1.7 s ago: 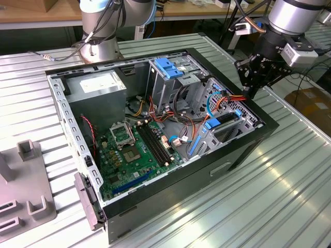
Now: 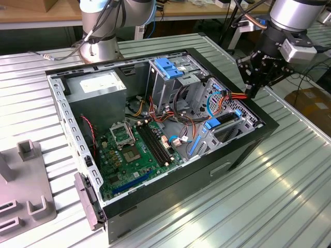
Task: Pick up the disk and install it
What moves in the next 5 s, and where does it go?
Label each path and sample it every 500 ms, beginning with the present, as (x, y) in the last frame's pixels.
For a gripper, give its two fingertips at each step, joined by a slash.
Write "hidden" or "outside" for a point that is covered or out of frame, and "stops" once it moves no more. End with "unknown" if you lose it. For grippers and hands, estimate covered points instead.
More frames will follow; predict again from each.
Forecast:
multicolored power cable: (232, 96) (232, 96) (232, 96) (231, 96) (230, 97) (228, 98) stops
gripper: (249, 92)/(251, 92) (249, 92)/(251, 93) (248, 93)/(251, 93) (248, 93)/(250, 94) (243, 95)/(246, 96) (242, 96)/(244, 97) (242, 96)/(244, 97) (242, 97)/(244, 98) stops

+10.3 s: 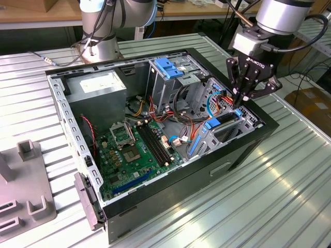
gripper: (238, 101)/(240, 103) (237, 102)/(239, 104) (235, 104)/(237, 106) (233, 104)/(235, 106) (231, 105)/(233, 106) (232, 106)/(233, 108) stops

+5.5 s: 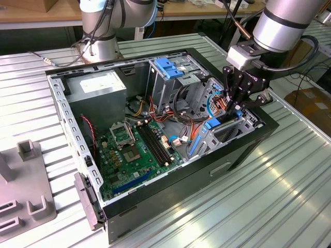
gripper: (231, 108)/(233, 110) (230, 110)/(232, 112) (230, 110)/(232, 112) (230, 107)/(234, 111) (231, 106)/(235, 109) (233, 108)/(233, 108) (233, 107)/(233, 108) (233, 107)/(233, 108) (233, 107)/(233, 107) (235, 104)/(235, 104) (240, 96)/(240, 97)

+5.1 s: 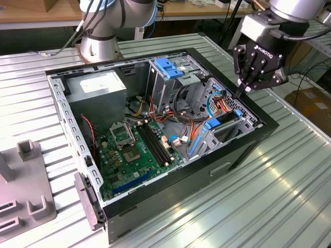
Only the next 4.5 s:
gripper: (241, 95)/(241, 95) (237, 91)/(237, 91) (229, 85)/(229, 85) (230, 86)/(230, 86) (229, 87)/(229, 87) (226, 88)/(226, 89) (222, 89)/(226, 92) (222, 91)/(224, 92) (222, 91)/(223, 92) (224, 94)/(225, 95)

